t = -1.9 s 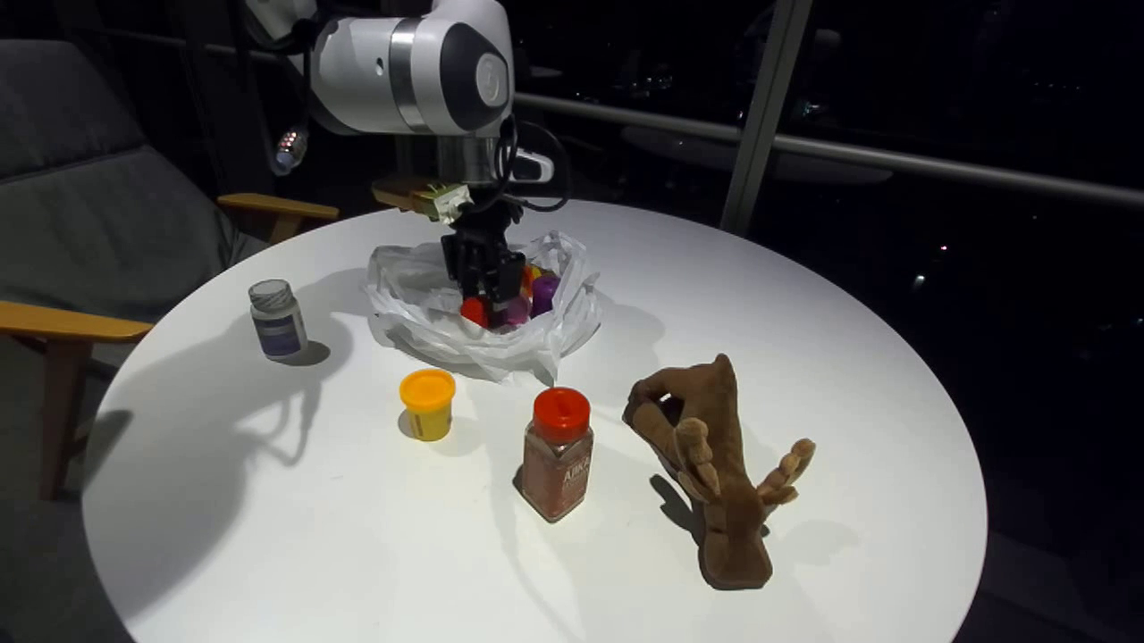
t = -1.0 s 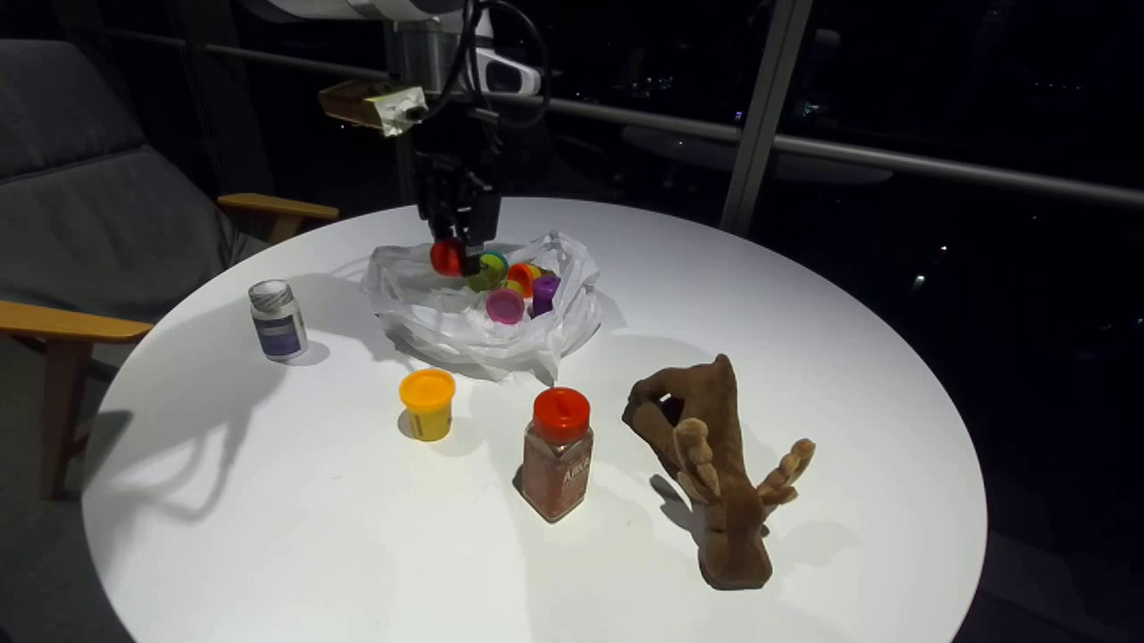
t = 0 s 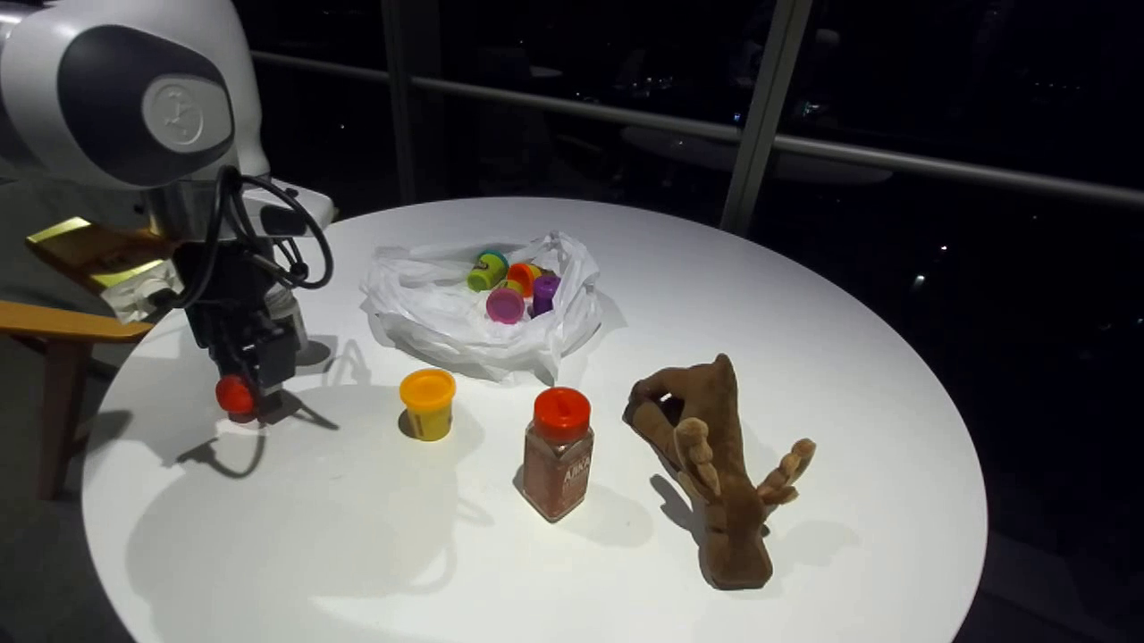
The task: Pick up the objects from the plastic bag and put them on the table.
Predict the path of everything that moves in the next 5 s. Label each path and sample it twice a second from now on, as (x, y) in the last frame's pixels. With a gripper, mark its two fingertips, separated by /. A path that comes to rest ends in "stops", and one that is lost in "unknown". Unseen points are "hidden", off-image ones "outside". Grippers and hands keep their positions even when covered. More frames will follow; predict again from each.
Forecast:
play-doh tub with pink lid: (506, 302) (506, 302) (506, 302) (506, 302) (506, 302) (506, 302) (506, 302) (506, 302) (500, 300) (509, 286) (506, 270)
gripper: (269, 408)/(238, 389) (332, 350)/(284, 321) (379, 254)/(331, 228) (458, 237)/(408, 224) (505, 265)/(447, 263) (515, 271)/(456, 272) (529, 277)/(471, 281) (536, 288)/(477, 290) (524, 307)/(481, 307) (535, 291)/(507, 291) (542, 274)/(514, 274)

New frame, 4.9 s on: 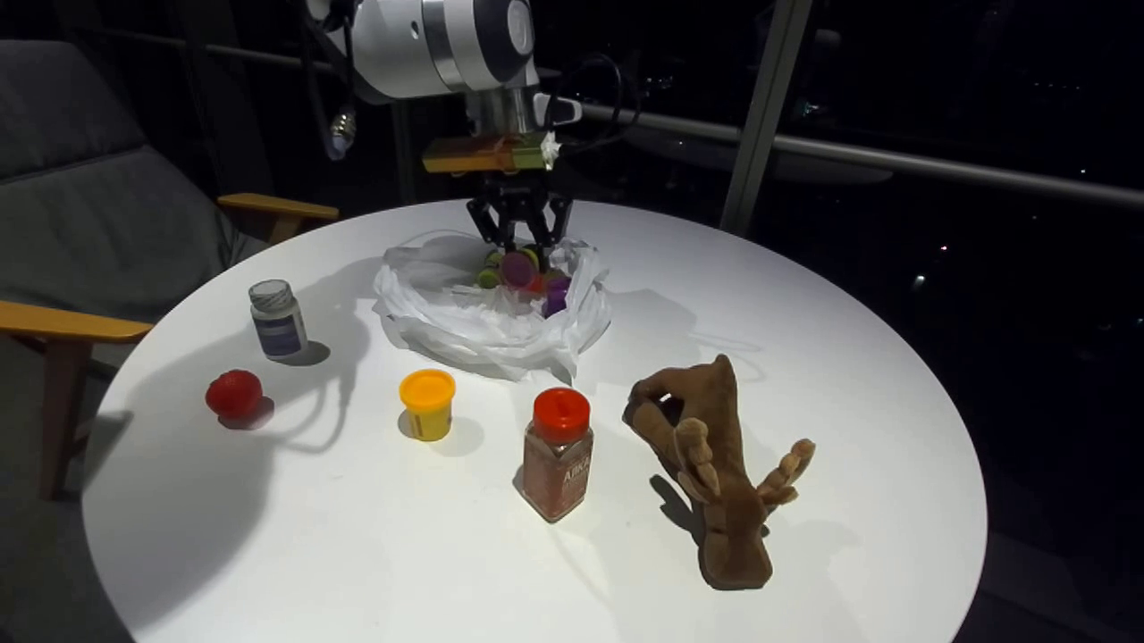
play-doh tub with pink lid: (518, 266) (471, 280) (432, 281) (331, 340) (270, 403) (248, 451) (335, 444) (379, 455) (391, 477) (396, 491) (396, 491)
gripper: (545, 272)/(518, 272) (500, 292)/(471, 289) (465, 283)/(436, 276) (386, 341)/(351, 329) (249, 436)/(207, 420) (309, 456)/(274, 442) (402, 445)/(375, 428) (409, 458)/(383, 441) (429, 487)/(399, 465) (455, 400)/(399, 365) (401, 225)/(344, 199)

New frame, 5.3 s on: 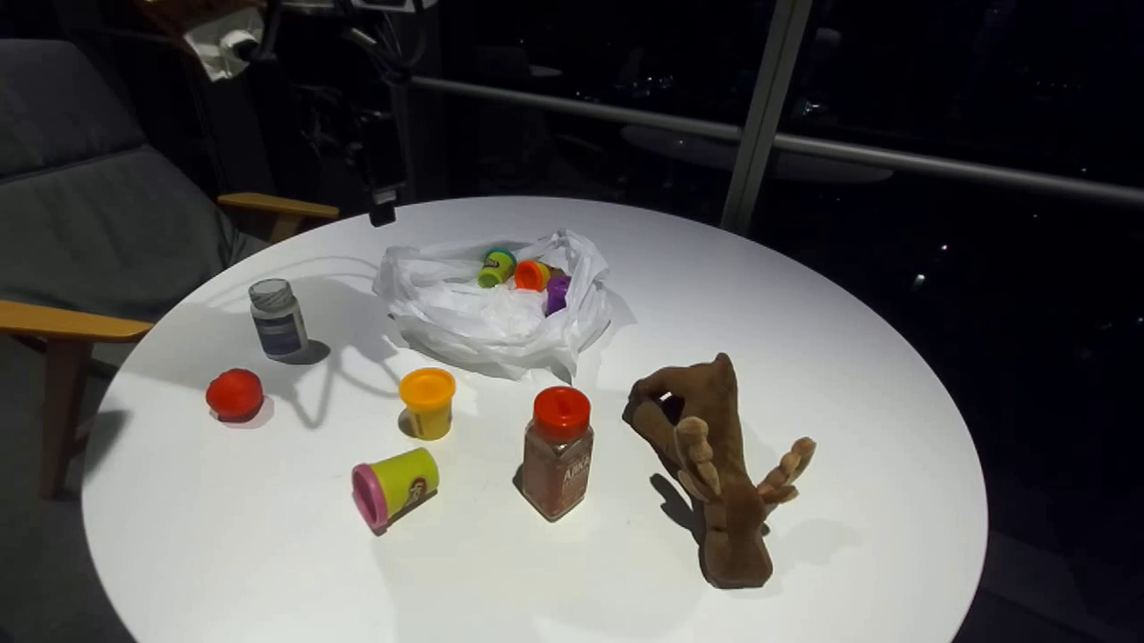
purple cylindrical toy: (556, 295) (556, 295) (556, 295) (556, 295) (556, 295) (557, 295) (558, 294) (551, 275) (558, 271) (567, 302) (564, 379)
gripper: (386, 224)/(343, 190) (469, 262)/(436, 231) (514, 285)/(488, 256) (548, 290)/(525, 261) (562, 300)/(541, 271) (575, 302)/(555, 273) (570, 307)/(557, 288) (560, 287)/(549, 272) (568, 251)/(555, 235) (584, 325)/(567, 301) (572, 420)/(552, 388)

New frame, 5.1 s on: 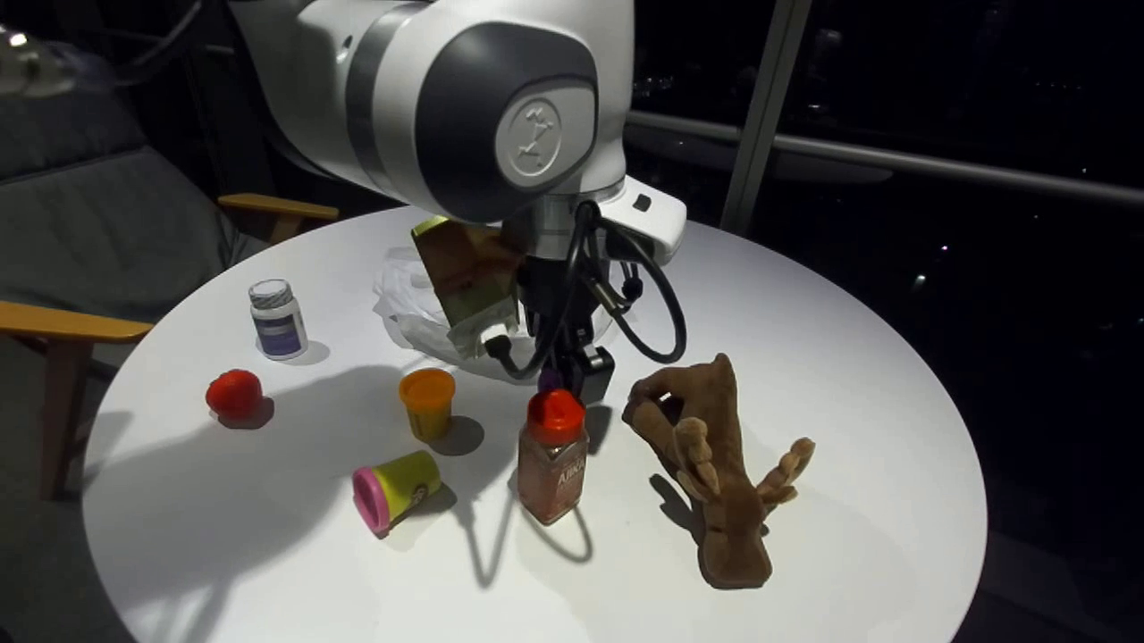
gripper: (573, 416)/(553, 384) (594, 354)/(552, 302) (555, 237)/(508, 197) (470, 205)/(412, 186) (470, 249)/(413, 243) (506, 253)/(454, 250) (523, 250)/(471, 250) (534, 254)/(480, 257) (527, 264)/(473, 267) (516, 273)/(464, 271) (512, 278)/(481, 276)

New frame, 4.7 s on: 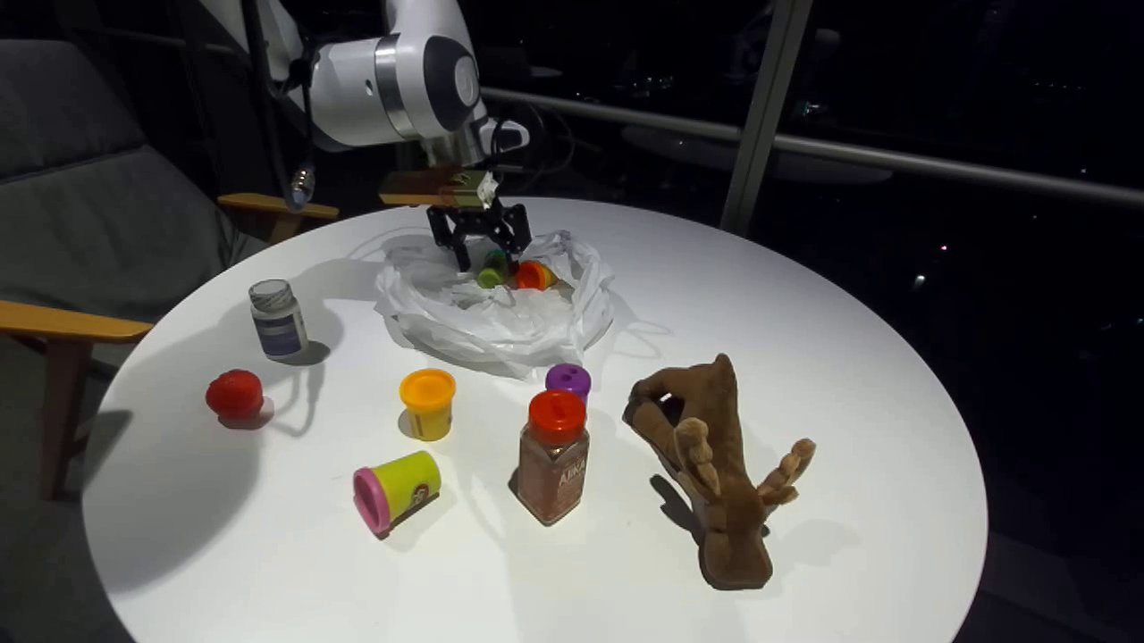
play-doh tub with teal lid: (495, 270) (495, 268) (507, 253) (489, 245) (428, 267) (350, 339) (243, 421) (281, 406) (304, 403) (317, 406) (328, 409)
gripper: (514, 274)/(468, 271) (513, 277)/(490, 275) (528, 255)/(505, 253) (505, 248)/(481, 245) (441, 271)/(415, 267) (372, 345)/(342, 338) (253, 446)/(215, 435) (297, 411)/(262, 401) (324, 396)/(257, 373) (346, 270)/(288, 239) (427, 207)/(375, 184)

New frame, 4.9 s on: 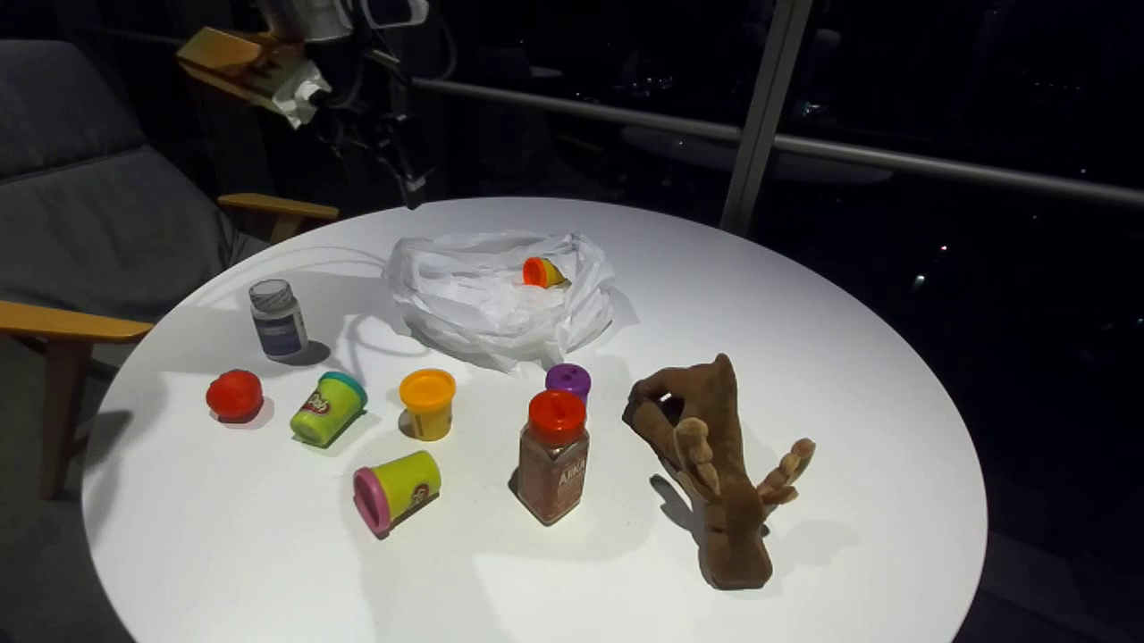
yellow tub with red-orange lid: (543, 273) (543, 273) (543, 273) (543, 273) (544, 273) (545, 274) (540, 286) (535, 295) (533, 264) (448, 216) (282, 255)
gripper: (416, 204)/(363, 180) (492, 247)/(443, 230) (522, 261)/(481, 240) (546, 274)/(506, 255) (548, 288)/(520, 277) (550, 285)/(528, 276) (543, 282)/(520, 274) (535, 312)/(510, 304) (532, 283)/(506, 275) (469, 220)/(437, 209) (269, 272)/(235, 246)

